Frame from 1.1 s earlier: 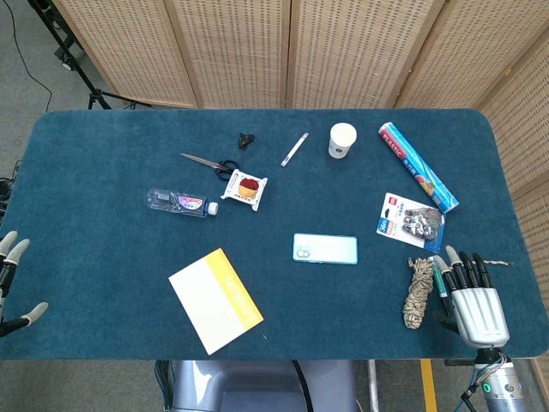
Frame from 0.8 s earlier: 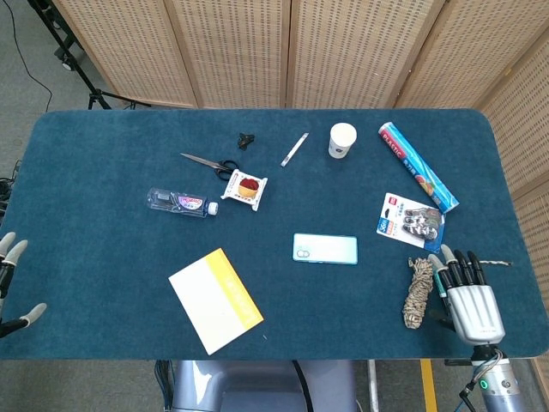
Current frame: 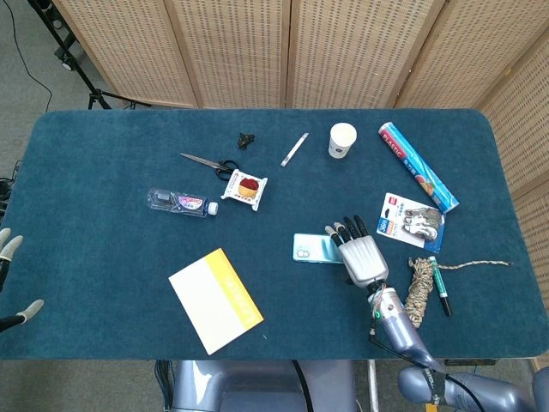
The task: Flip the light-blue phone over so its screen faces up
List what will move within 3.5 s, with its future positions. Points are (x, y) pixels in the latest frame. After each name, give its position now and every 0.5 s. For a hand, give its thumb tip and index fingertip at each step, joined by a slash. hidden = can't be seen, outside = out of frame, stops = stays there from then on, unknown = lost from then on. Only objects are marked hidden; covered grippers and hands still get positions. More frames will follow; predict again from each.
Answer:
light-blue phone: (325, 249) (325, 249) (324, 250) (321, 249) (324, 238) (333, 225) stops
left robot hand: (42, 302)/(21, 238) (43, 301)/(23, 238) (45, 301)/(26, 238) (46, 301)/(28, 238) (47, 302)/(30, 238) (49, 303)/(34, 238) (50, 304)/(35, 241) (51, 305)/(37, 242)
right robot hand: (346, 280)/(327, 227) (338, 271)/(324, 223) (336, 267)/(323, 230) (332, 266)/(323, 232) (341, 248)/(335, 217) (365, 215)/(355, 173) (375, 226)/(369, 177) (404, 268)/(406, 211)

